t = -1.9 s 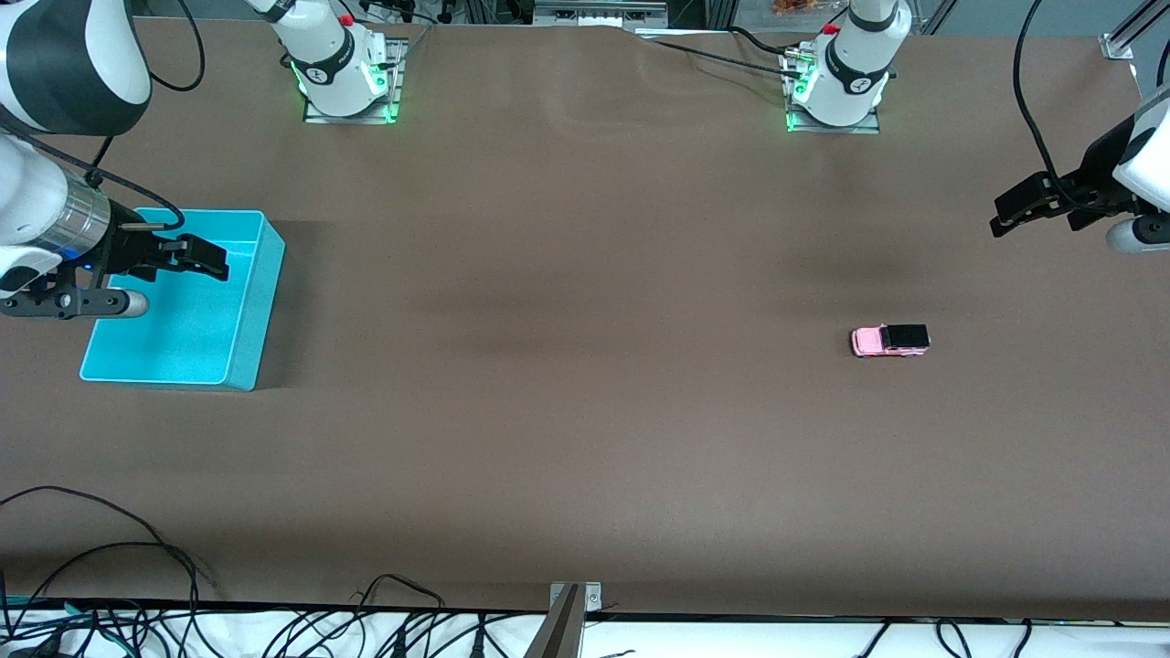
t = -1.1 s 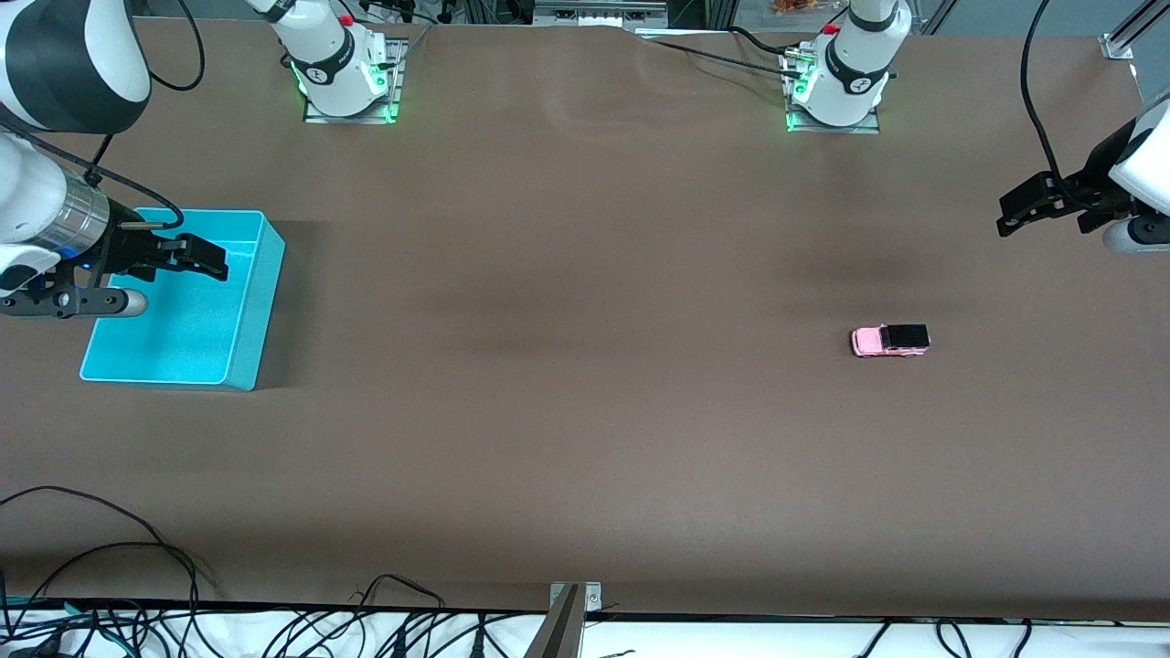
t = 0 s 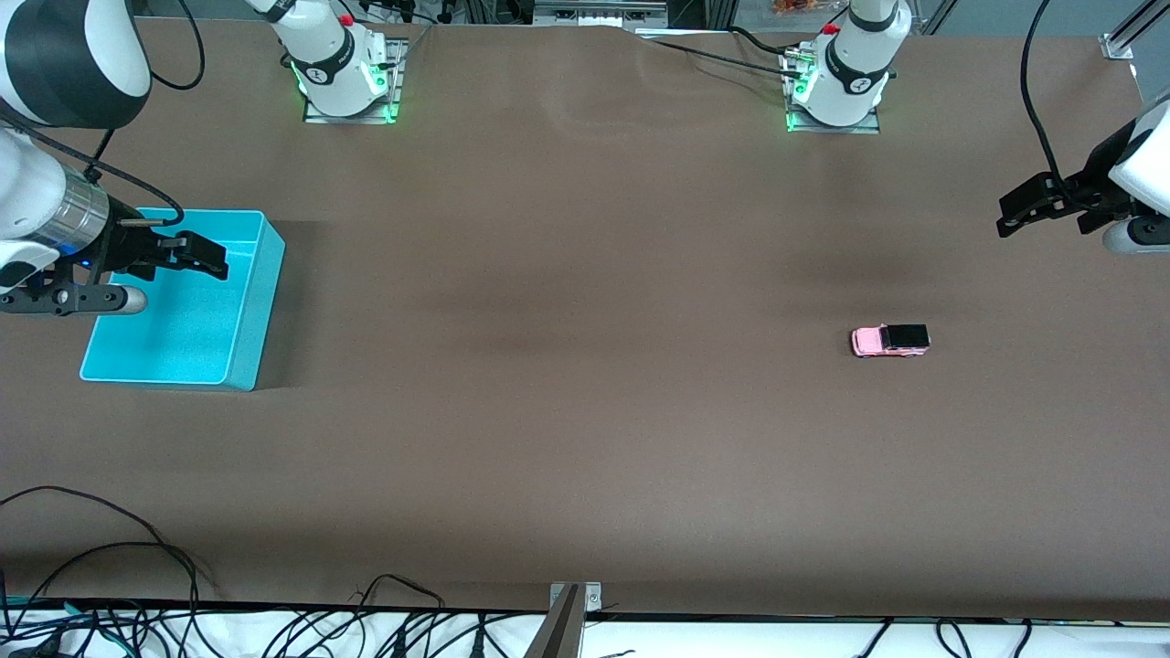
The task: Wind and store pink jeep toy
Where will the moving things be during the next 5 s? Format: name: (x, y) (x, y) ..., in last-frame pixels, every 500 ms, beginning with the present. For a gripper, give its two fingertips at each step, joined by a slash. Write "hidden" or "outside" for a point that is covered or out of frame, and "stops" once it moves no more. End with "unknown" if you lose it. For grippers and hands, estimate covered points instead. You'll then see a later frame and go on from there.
robot's left gripper: (1003, 228)/(1077, 225) (1003, 228)/(1077, 225) (1002, 228)/(1077, 225) (1002, 228)/(1076, 226) (998, 228)/(1072, 226) (999, 229)/(1073, 226) (983, 227)/(1058, 227) (979, 230)/(1052, 230) (958, 237)/(1025, 235) (950, 261)/(1012, 257) (917, 282)/(973, 279)

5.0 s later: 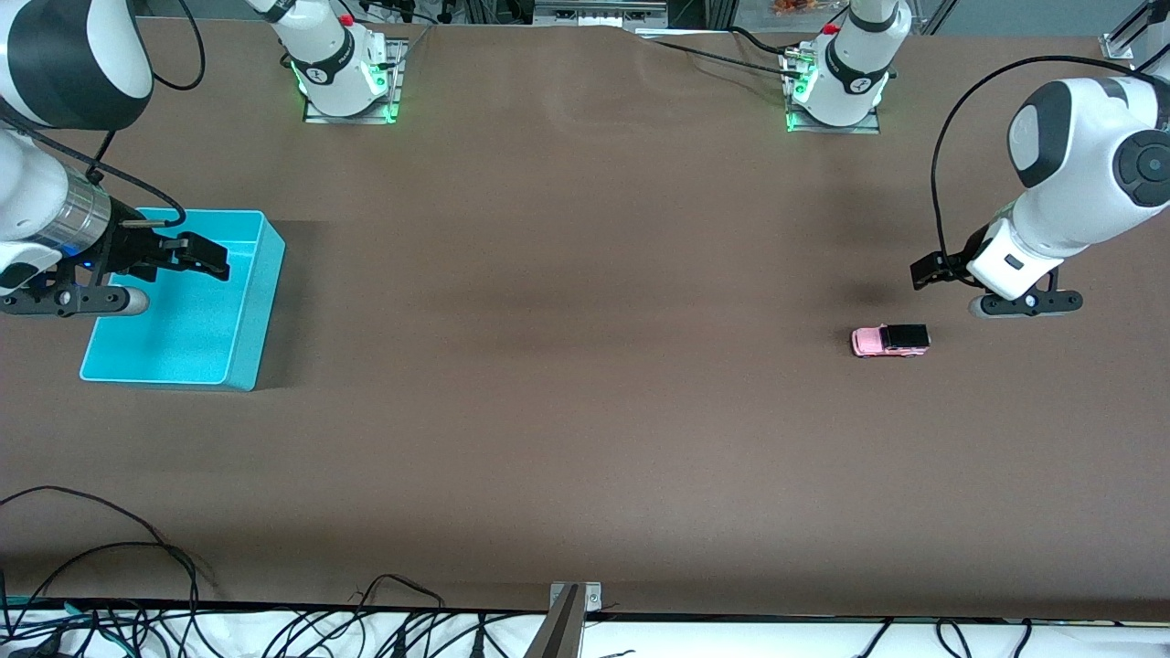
pink toy jeep: (890, 340) (890, 340) (890, 340) (890, 340) (890, 340) (890, 340) (890, 342) (893, 348) (862, 345) (836, 339) (824, 336)
robot's left gripper: (917, 282)/(973, 280) (901, 293)/(954, 292) (889, 303)/(940, 310) (889, 302)/(936, 325) (895, 305)/(927, 345) (890, 316)/(909, 359) (892, 328)/(901, 353) (896, 335)/(904, 359) (869, 332)/(880, 357) (844, 325)/(851, 349) (827, 323)/(831, 348)

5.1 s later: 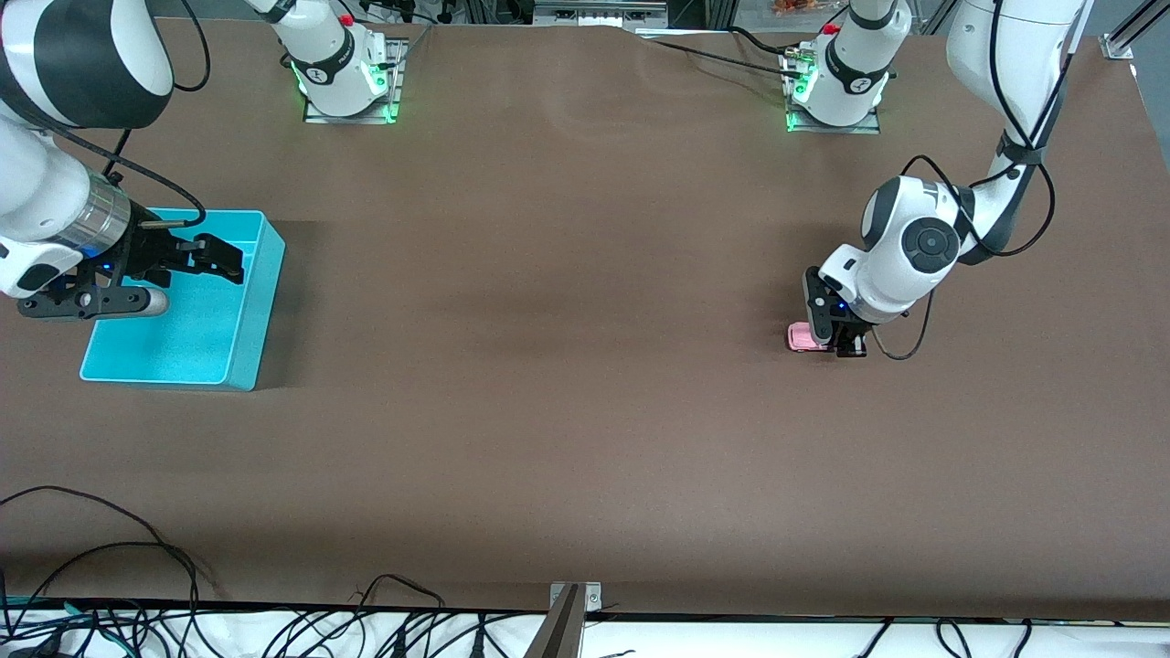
pink toy jeep: (824, 336) (848, 340) (896, 342) (934, 340) (941, 340) (932, 344) (916, 345) (844, 322) (693, 271) (503, 193) (342, 129)
robot's left gripper: (829, 324)/(833, 348) (853, 327)/(858, 351) (900, 328)/(907, 352) (938, 326)/(947, 350) (945, 327)/(954, 350) (938, 331)/(953, 374) (957, 337)/(978, 381) (898, 310)/(916, 352) (820, 294)/(839, 338) (817, 301)/(832, 330) (818, 294)/(840, 336)

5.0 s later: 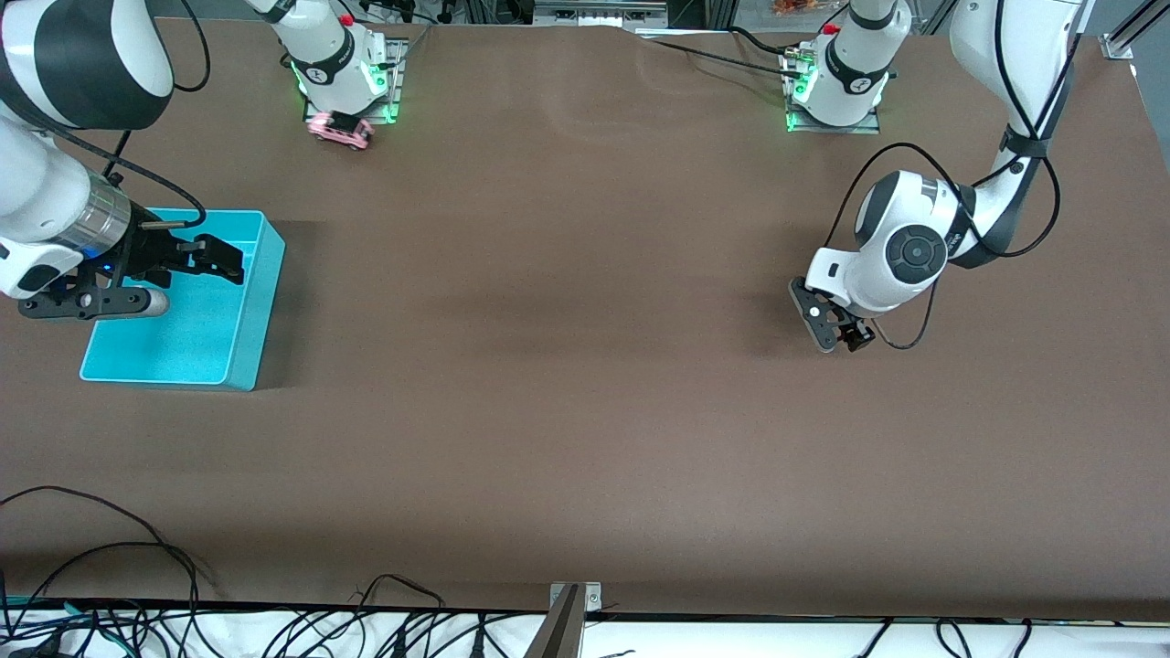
pink toy jeep: (340, 128) (267, 107) stops
robot's left gripper: (818, 294)/(840, 336) (829, 296)/(853, 338) (860, 305)/(889, 345) (866, 307)/(897, 347) (901, 310)/(941, 351) (935, 301)/(985, 342) (975, 276)/(1039, 311) (1004, 228)/(1084, 251) (1029, 172)/(1114, 185) stops
robot's right gripper: (171, 281)/(238, 277) (171, 281)/(238, 277) (172, 280)/(239, 277) (146, 215)/(214, 215) (105, 120)/(164, 134) (139, 80)/(184, 96) (198, 106)/(231, 118) (227, 104)/(256, 116) (236, 98)/(259, 111) (237, 92)/(260, 111) (238, 89)/(259, 113)

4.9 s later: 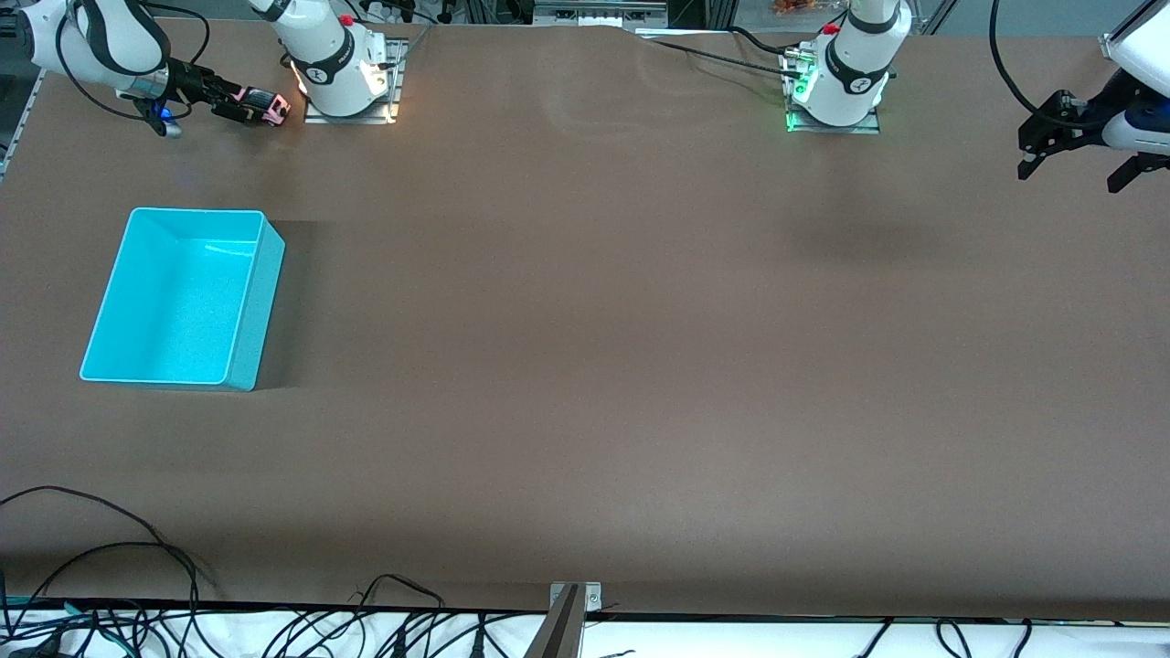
pink toy jeep: (261, 106) (261, 106) (264, 103) (256, 108) (225, 117) (178, 152) (166, 198) (155, 248) (201, 317) stops
robot's right gripper: (238, 89)/(259, 112) (237, 91)/(257, 114) (249, 101)/(255, 107) (245, 118)/(248, 119) (218, 126)/(220, 127) (174, 162)/(177, 163) (162, 202)/(166, 202) (159, 256)/(163, 255) (182, 262)/(185, 261) (174, 276)/(199, 269) (173, 296)/(216, 270)

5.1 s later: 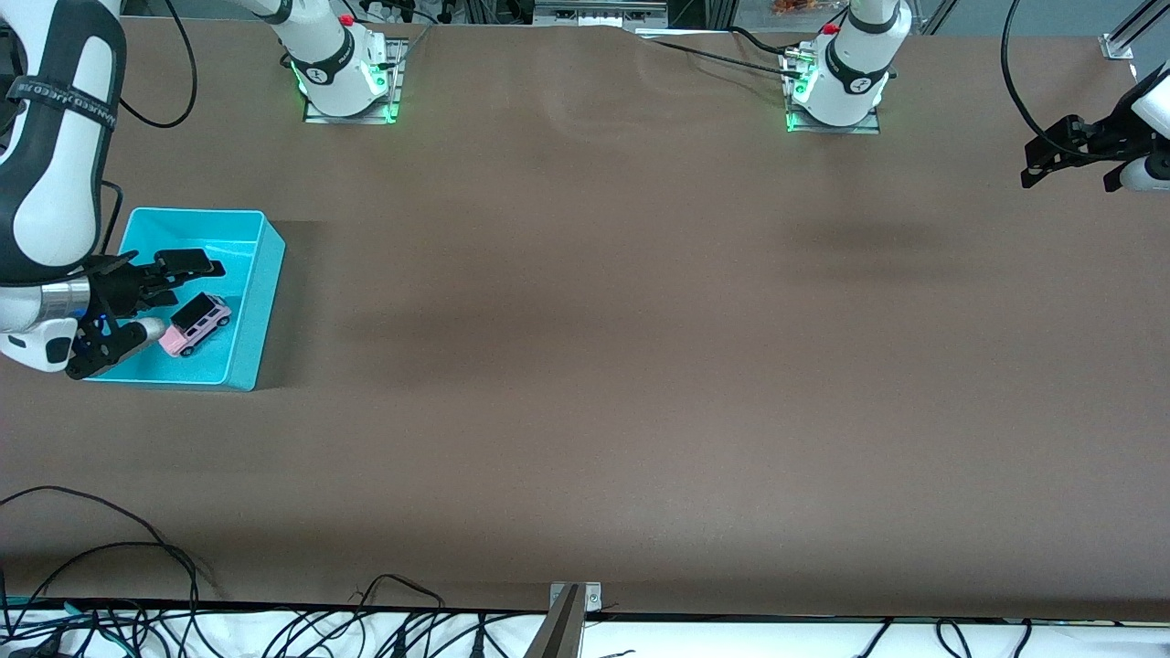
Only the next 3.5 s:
robot's right gripper: (178, 295)/(221, 268) (180, 298)/(227, 269) (207, 273)/(272, 258) (190, 244)/(258, 242) (171, 218)/(241, 220) (178, 218)/(248, 220) (179, 222)/(247, 224) (162, 223)/(228, 228)

